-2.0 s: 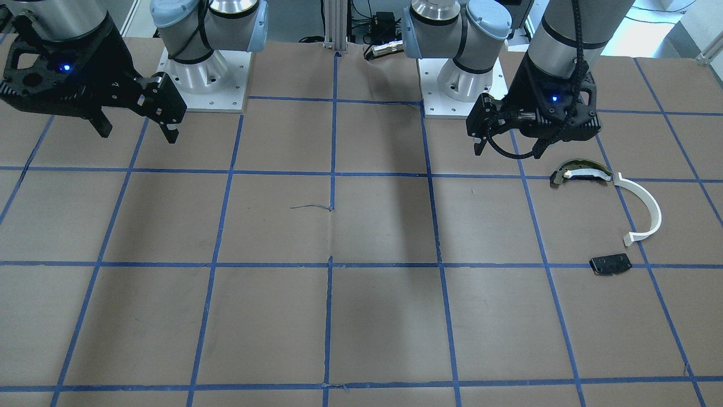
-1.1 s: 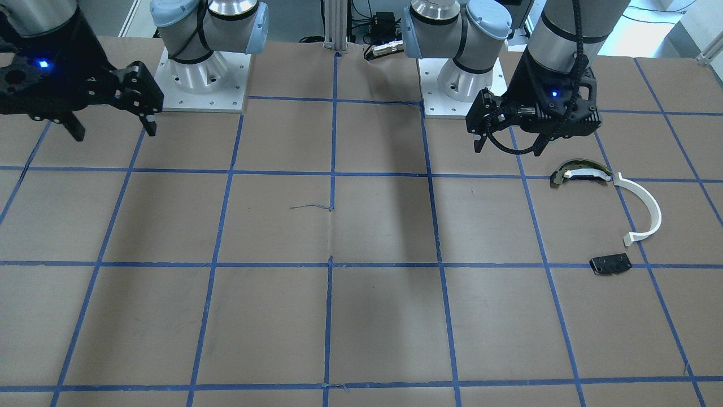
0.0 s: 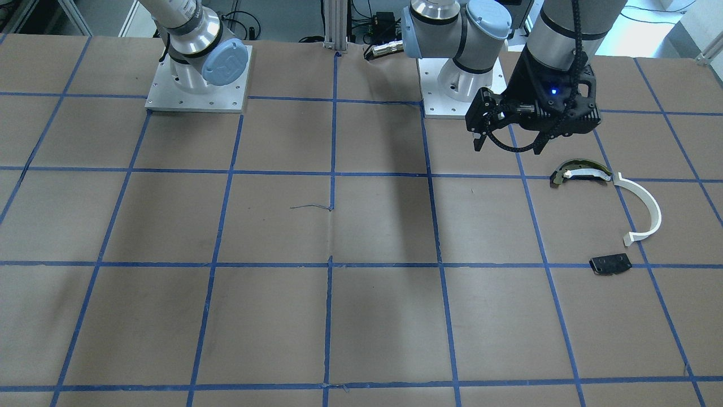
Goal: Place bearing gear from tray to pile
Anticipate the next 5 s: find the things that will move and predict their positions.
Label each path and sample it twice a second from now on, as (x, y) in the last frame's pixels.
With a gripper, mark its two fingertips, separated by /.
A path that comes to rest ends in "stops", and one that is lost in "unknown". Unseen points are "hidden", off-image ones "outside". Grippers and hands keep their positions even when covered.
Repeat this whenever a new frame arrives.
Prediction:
robot's right gripper: outside outside outside outside outside outside outside outside outside (125, 230)/(112, 237) (279, 242)/(268, 246)

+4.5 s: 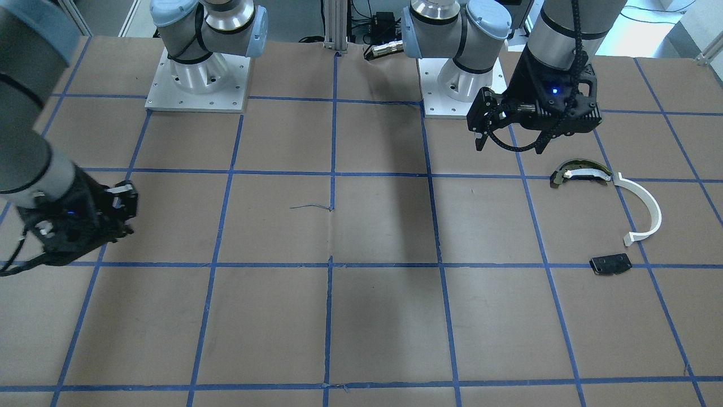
robot's left gripper: (531, 150)/(478, 147) (530, 152)/(477, 149) (539, 152)/(485, 150) (532, 162)/(480, 161) (501, 191)/(451, 189) (416, 236)/(370, 231) (375, 254)/(333, 245) (363, 255)/(324, 246) (360, 253)/(325, 243) (356, 252)/(329, 245) (354, 255)/(330, 248)
robot's right gripper: (128, 230)/(115, 237) (281, 243)/(269, 247) (329, 248)/(319, 252) (312, 253)/(279, 265) (165, 240)/(122, 263) (7, 215)/outside outside outside outside stops

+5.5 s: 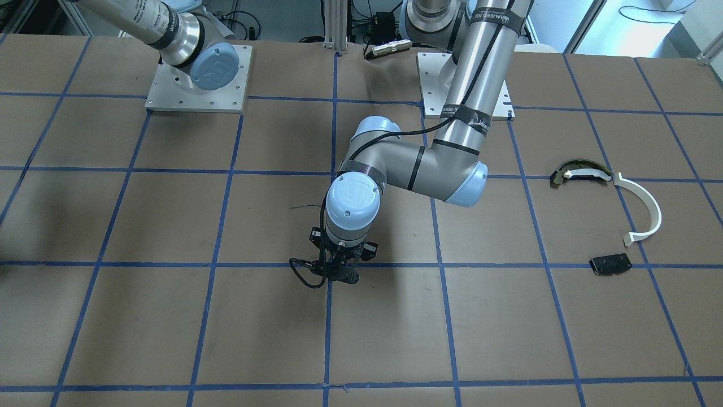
robot's left gripper: (348, 255)/(334, 251) (356, 256)/(346, 253) (449, 258)/(438, 256) (578, 239)/(567, 237) (618, 208)/(609, 207) (616, 210)/(608, 209) (608, 215)/(601, 214) (614, 219)/(594, 216) (611, 232)/(573, 225) (497, 248)/(454, 240) (400, 254)/(359, 241)
robot's right gripper: outside outside outside (149, 205)/(135, 211) (290, 238)/(279, 241) (340, 243)/(329, 246) (341, 245)/(314, 251) (269, 205)/(223, 214) (205, 159)/(145, 164) (199, 164)/(139, 168) (185, 173)/(123, 174)

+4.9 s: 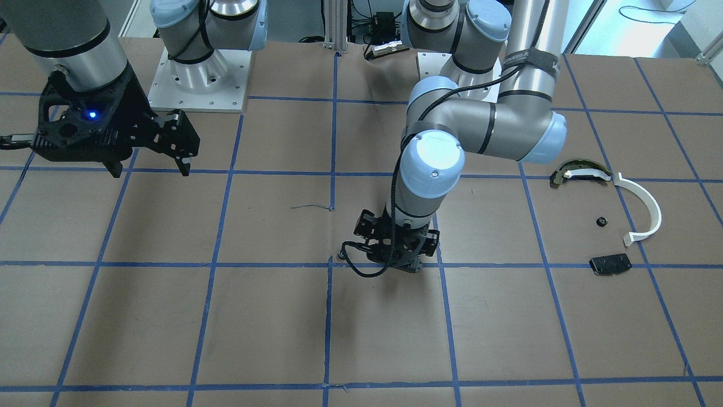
robot's left gripper: (412, 254)/(371, 242) (370, 257)/(332, 243) (363, 259)/(329, 246) (356, 258)/(333, 249) (356, 257)/(332, 249) (347, 255)/(335, 251) (363, 258)/(353, 255) (495, 272)/(483, 271) (589, 241)/(579, 240) (607, 220)/(598, 220) (600, 218)/(592, 218)
robot's right gripper: (186, 172)/(124, 173) (185, 178)/(124, 173) (187, 182)/(127, 174) (189, 182)/(129, 175) (189, 184)/(130, 177) stops

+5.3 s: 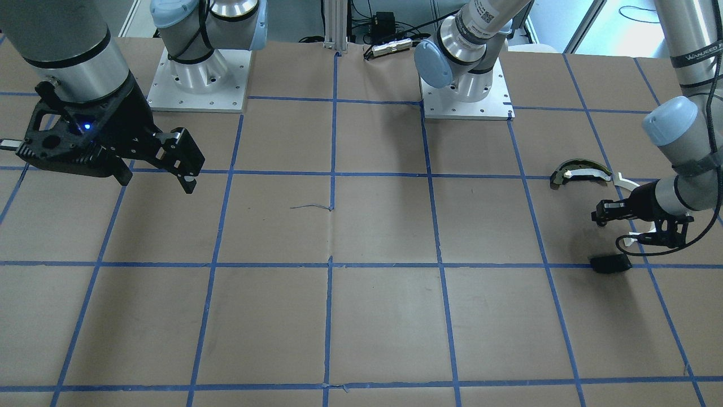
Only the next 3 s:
robot's left gripper: (599, 216)/(590, 216) (598, 216)/(589, 216) (601, 218)/(588, 217) (627, 220)/(593, 219) (643, 195)/(599, 198) (596, 150)/(543, 149) (526, 145)/(474, 142)

